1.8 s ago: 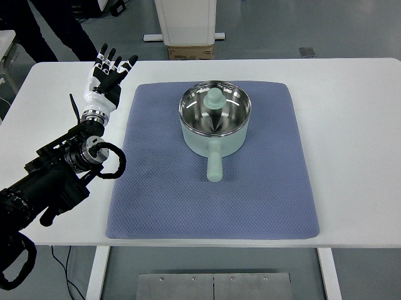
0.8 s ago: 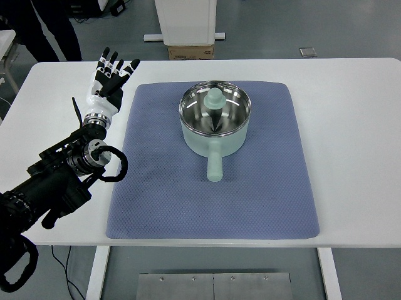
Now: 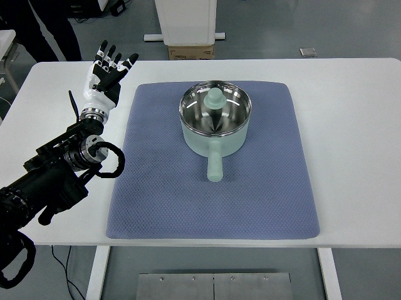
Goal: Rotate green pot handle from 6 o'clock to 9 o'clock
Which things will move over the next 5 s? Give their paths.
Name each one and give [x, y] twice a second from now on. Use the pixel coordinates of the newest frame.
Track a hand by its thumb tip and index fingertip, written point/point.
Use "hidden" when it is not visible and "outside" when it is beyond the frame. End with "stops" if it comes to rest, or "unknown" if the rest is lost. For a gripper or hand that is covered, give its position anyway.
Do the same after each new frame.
black and white robot hand: [137, 55]/[120, 54] [142, 34]/[123, 24] [159, 32]/[150, 6] [191, 57]/[212, 6] [213, 96]/[266, 39] [210, 142]/[284, 120] [204, 157]/[277, 151] [198, 173]/[267, 175] [185, 181]/[249, 187] [179, 189]/[241, 196] [173, 193]/[234, 203]

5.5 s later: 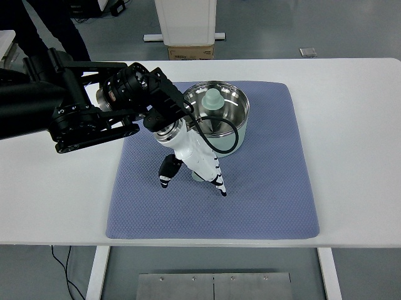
green pot with lid: [212, 122] [209, 122] [205, 122] [202, 120] [199, 118] [196, 117] stops
black and white robot hand: [164, 187]/[225, 196] [151, 181]/[212, 187] [140, 178]/[200, 182] [128, 172]/[187, 174] [115, 165]/[173, 164] [102, 157]/[160, 154] [101, 157]/[158, 152] [103, 152]/[164, 144] [146, 108]/[206, 62] [170, 45]/[185, 0] [143, 9]/[120, 0]

